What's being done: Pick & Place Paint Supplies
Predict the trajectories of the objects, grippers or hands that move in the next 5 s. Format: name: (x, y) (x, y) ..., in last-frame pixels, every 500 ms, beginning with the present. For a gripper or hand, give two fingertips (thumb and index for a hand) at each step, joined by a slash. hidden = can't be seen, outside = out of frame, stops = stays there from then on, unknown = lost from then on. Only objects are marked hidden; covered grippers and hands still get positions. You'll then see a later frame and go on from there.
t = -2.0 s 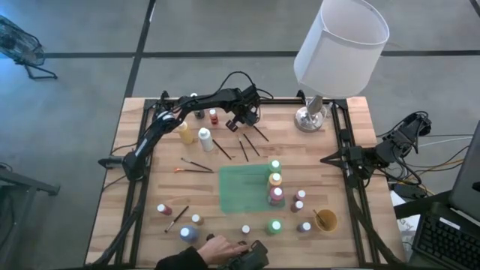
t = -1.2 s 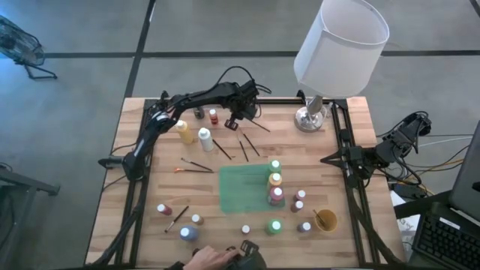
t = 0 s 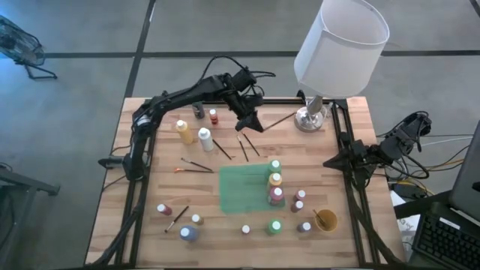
dark-handled paintbrush: (279, 121) (287, 130) (286, 126) (285, 126) (284, 127) (286, 126) (293, 122) (290, 131) (292, 142) (296, 153) (298, 160)
robot's left gripper: (262, 132)/(262, 132) (270, 139)/(270, 139) (269, 135)/(269, 135) (266, 136)/(266, 136) (266, 138)/(266, 138) (270, 139)/(270, 139) (279, 130)/(279, 130) (280, 127)/(280, 127) (282, 126)/(282, 126) (289, 137)/(289, 137) (299, 144)/(299, 144)
robot's right gripper: (322, 166)/(322, 166) (322, 166)/(322, 166) (317, 171)/(317, 170) (298, 150)/(298, 149) (290, 152)/(295, 146) (289, 151)/(293, 146) (298, 150)/(303, 140) (308, 147)/(313, 136) (316, 155)/(316, 144) (314, 162)/(314, 151) (314, 162)/(313, 152)

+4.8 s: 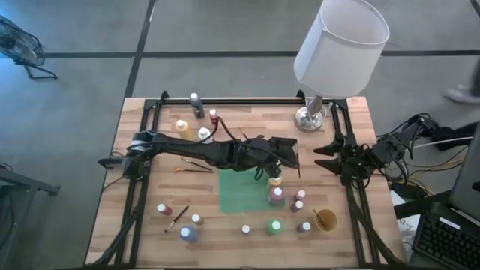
dark-handled paintbrush: (298, 159) (299, 161) (301, 163) (302, 165) (301, 162) (300, 160) (303, 162) (306, 166) (316, 183) (330, 205) (334, 217)
robot's left gripper: (296, 140)/(296, 140) (302, 147)/(302, 147) (302, 147)/(302, 147) (302, 148)/(302, 148) (301, 148)/(301, 148) (300, 148)/(297, 148) (272, 124)/(270, 130) (244, 116)/(243, 122) (225, 110)/(225, 116) stops
robot's right gripper: (314, 162)/(313, 152) (310, 163)/(310, 152) (304, 162)/(304, 152) (297, 155)/(298, 145) (295, 152)/(295, 151) (296, 152)/(296, 152) (298, 156)/(298, 156) (299, 163)/(299, 163) (314, 179)/(314, 179) (333, 203)/(333, 202) (336, 217)/(336, 216)

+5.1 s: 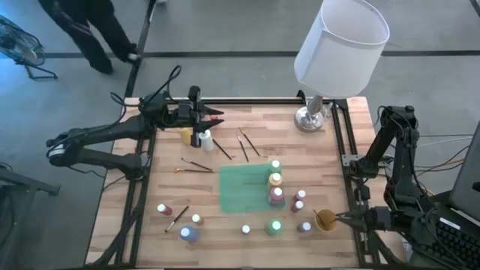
dark-handled paintbrush: (335, 219) (333, 224) (331, 220) (329, 218) (327, 217) (324, 217) (324, 217) (324, 218) stops
robot's right gripper: (336, 218)/(336, 217) (335, 224)/(335, 224) (333, 221)/(333, 221) (327, 215)/(327, 214) (326, 216)/(326, 215) (325, 216)/(325, 215) (323, 216)/(323, 215) (322, 218)/(322, 217) (323, 221)/(322, 215) (328, 215)/(325, 204) (331, 196)/(329, 188)

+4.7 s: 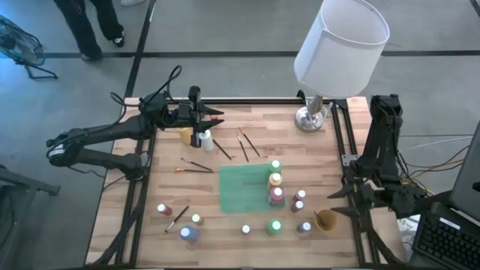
robot's left gripper: (224, 113)/(224, 120) (224, 113)/(224, 120) (224, 113)/(224, 120) (224, 113)/(224, 120) (224, 113)/(224, 120) (228, 108)/(229, 114) (239, 100)/(241, 106) (242, 98)/(245, 103) (237, 90)/(240, 94) (239, 84)/(243, 88) (238, 78)/(244, 84)
robot's right gripper: (330, 208)/(327, 198) (331, 191)/(329, 184) (326, 190)/(325, 186) (316, 187)/(315, 183) (308, 177)/(307, 175) (302, 170)/(301, 167) (293, 160)/(293, 157) (293, 143)/(293, 141) (295, 133)/(296, 130) (297, 128)/(300, 125) (298, 128)/(299, 126)

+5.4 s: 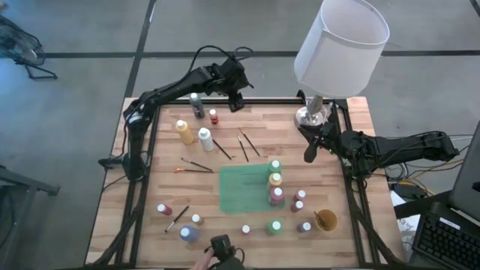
hand on the left: (214, 264)/(212, 250) (221, 265)/(223, 254) (223, 262)/(219, 251) (222, 265)/(226, 254) (222, 266)/(232, 255) (219, 266)/(229, 255) (219, 267)/(228, 256) (221, 268)/(230, 258) (220, 268)/(228, 259) stops
robot's left gripper: (237, 87)/(240, 95) (242, 99)/(240, 108) (240, 102)/(240, 111) (240, 113)/(238, 120) (242, 119)/(239, 126) (239, 122)/(236, 129) (238, 125)/(236, 130) (239, 126)/(238, 131) stops

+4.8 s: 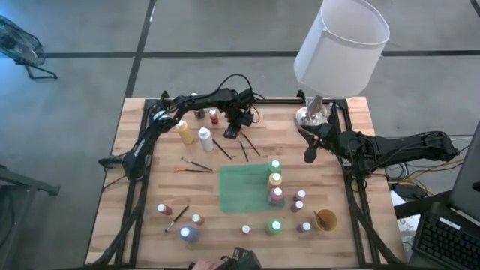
orange-tipped black paintbrush: (250, 142) (253, 138) (252, 127) (256, 114) (259, 143) (268, 157) (273, 160) (277, 162) stops
robot's left gripper: (238, 128)/(237, 131) (237, 129)/(237, 129) (231, 120)/(231, 120) (233, 103)/(233, 103) (242, 119)/(242, 119) (261, 135)/(261, 135) (276, 147)/(276, 147) stops
robot's right gripper: (297, 130)/(300, 126) (298, 129)/(300, 127) (298, 129)/(299, 127) (297, 130)/(300, 126) (294, 133)/(296, 130) (291, 150)/(290, 147) (289, 154)/(288, 147) (281, 158)/(279, 150) (269, 159)/(268, 151) (271, 154)/(271, 154) (272, 153)/(272, 153)

